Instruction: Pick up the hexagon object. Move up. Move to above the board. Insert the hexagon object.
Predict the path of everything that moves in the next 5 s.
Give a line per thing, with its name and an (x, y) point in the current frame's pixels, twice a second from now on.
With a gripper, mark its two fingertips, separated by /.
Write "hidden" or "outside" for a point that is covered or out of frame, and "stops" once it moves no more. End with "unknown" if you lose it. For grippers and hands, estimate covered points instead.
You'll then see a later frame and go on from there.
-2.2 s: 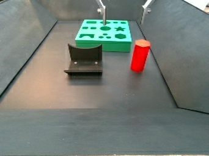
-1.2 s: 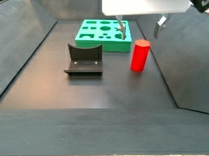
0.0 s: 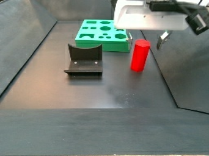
red hexagonal peg: (140, 56) (141, 56) (142, 56) (143, 57) (145, 54) (150, 44) (161, 29) (171, 14) (178, 4) hidden hidden
gripper: (131, 49)/(156, 49) (131, 48)/(156, 51) (136, 57)/(146, 58) (136, 58)/(147, 59) (137, 56)/(147, 57) (140, 45)/(151, 47) (152, 31)/(165, 32) (163, 12)/(177, 13) outside outside outside

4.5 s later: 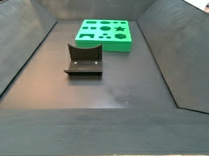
red hexagonal peg: hidden hidden hidden hidden hidden hidden (114, 4) (114, 10) (116, 15) (118, 20) (119, 22)
gripper: outside outside outside outside outside outside (109, 3)/(118, 3) (109, 9)/(119, 9) (111, 19)/(120, 19) (113, 21)/(123, 21) (114, 25)/(123, 24)

